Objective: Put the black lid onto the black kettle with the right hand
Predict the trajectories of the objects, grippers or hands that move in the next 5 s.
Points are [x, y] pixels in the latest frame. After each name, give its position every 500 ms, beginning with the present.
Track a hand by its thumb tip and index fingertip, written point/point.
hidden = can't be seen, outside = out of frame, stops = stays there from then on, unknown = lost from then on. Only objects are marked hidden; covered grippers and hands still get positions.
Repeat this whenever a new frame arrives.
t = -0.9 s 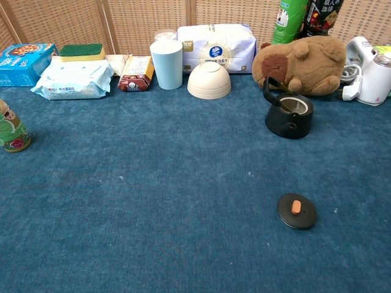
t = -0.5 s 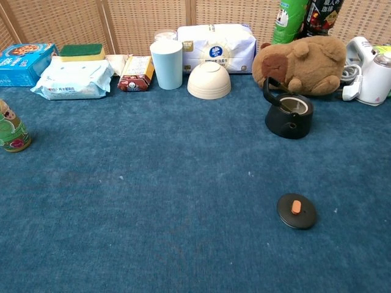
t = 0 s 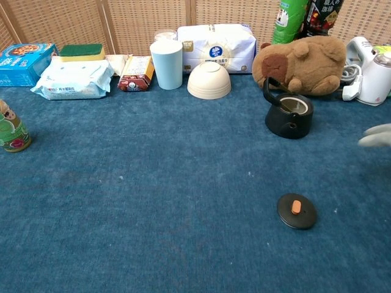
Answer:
black lid with orange knob: [297, 211] [297, 211] [297, 211] [297, 211] [297, 211] [297, 211] [297, 211] [296, 209] [290, 178] [292, 118] [304, 84]
right robot hand: [390, 223]/[360, 143] [358, 245]/[294, 175] [335, 244]/[277, 179] [322, 241]/[269, 182] [319, 235]/[272, 182] [316, 230]/[277, 187] [313, 227]/[283, 193] [313, 225]/[283, 191] [306, 195]/[277, 160] [306, 133]/[282, 101] [314, 96]/[298, 71]

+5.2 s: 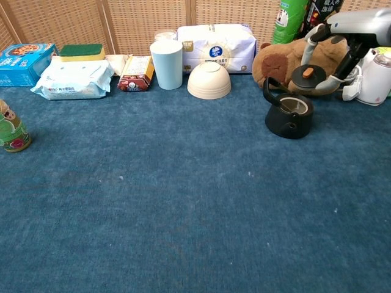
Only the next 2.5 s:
black lid with orange knob: [309, 77] [299, 88] [297, 95] [295, 102] stops
right robot hand: [317, 88]/[304, 65] [306, 99]/[294, 77] [304, 105]/[293, 84] [303, 108]/[289, 84] [307, 104]/[289, 71] [337, 100]/[312, 50]

